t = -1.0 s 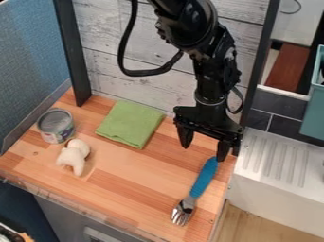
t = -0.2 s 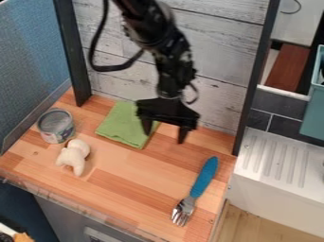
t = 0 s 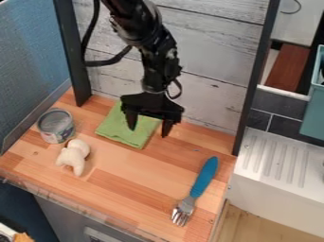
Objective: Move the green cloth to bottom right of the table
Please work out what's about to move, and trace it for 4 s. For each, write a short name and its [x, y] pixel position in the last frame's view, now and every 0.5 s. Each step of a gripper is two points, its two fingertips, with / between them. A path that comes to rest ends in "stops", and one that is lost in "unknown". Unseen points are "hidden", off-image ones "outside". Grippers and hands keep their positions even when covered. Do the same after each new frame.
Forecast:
green cloth: [130, 124] [130, 124] [130, 124] [131, 123] [139, 129] [156, 144] [162, 164] [151, 174] [149, 176]
black robot gripper: [132, 130]/[164, 137] [112, 120]/[142, 123] [110, 125]/[138, 126] [112, 125]/[140, 125] [120, 133]/[148, 133] [136, 143]/[164, 146] [141, 161]/[170, 165] [126, 173]/[157, 178] [118, 184]/[149, 189]

